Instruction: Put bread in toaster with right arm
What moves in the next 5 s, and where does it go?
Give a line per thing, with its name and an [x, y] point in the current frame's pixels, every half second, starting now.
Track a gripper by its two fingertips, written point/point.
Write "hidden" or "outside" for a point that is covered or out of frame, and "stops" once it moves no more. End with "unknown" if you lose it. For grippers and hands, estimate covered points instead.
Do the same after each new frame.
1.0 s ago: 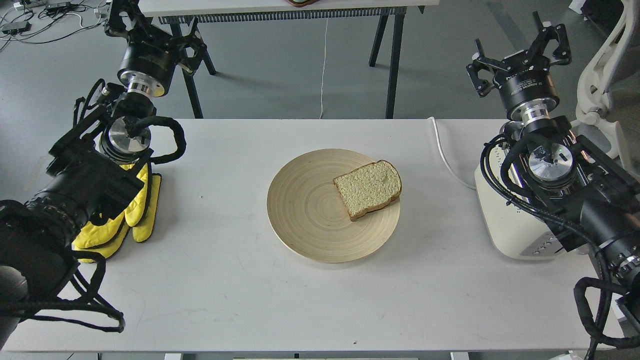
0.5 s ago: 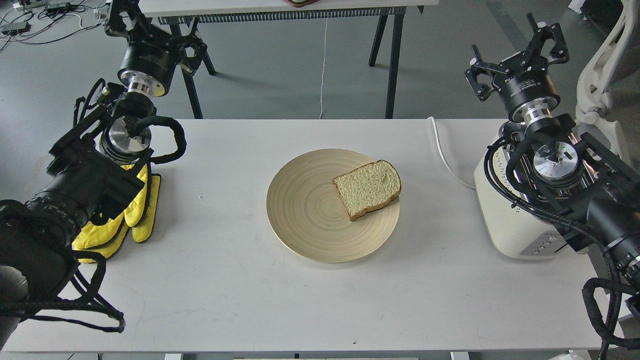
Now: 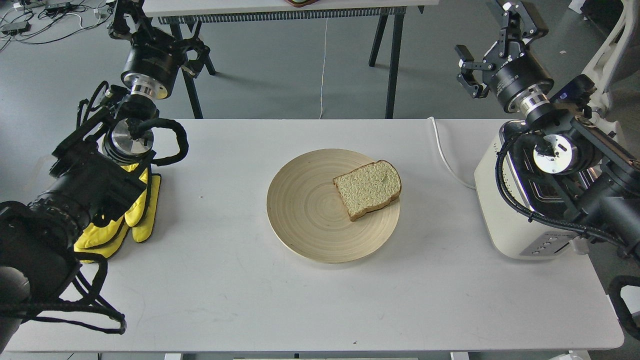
slice of bread: [368, 189] [368, 189] [368, 189] [368, 189] [368, 189] [368, 189] [370, 178] [372, 166] [404, 116] [485, 80] [554, 108]
robot's right gripper: [490, 2]/[460, 46] [417, 75]/[432, 100] [388, 138]/[410, 146] [384, 159]/[405, 164] [391, 164]/[406, 168] [390, 167]/[404, 170] [393, 171]/[396, 172] [390, 165]/[390, 165] [431, 83]/[431, 83] [540, 12]/[540, 12] [590, 69]/[590, 69]

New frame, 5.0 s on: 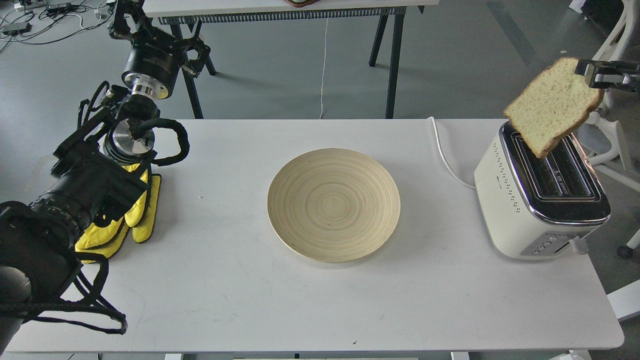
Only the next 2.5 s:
slice of bread: [553, 106] [567, 129] [560, 146] [549, 158] [546, 162] [546, 162]
robot's right gripper: [586, 65]/[586, 65] [606, 97]/[606, 97] [588, 110]/[589, 110] [550, 116]/[596, 115] outside/[561, 5] outside

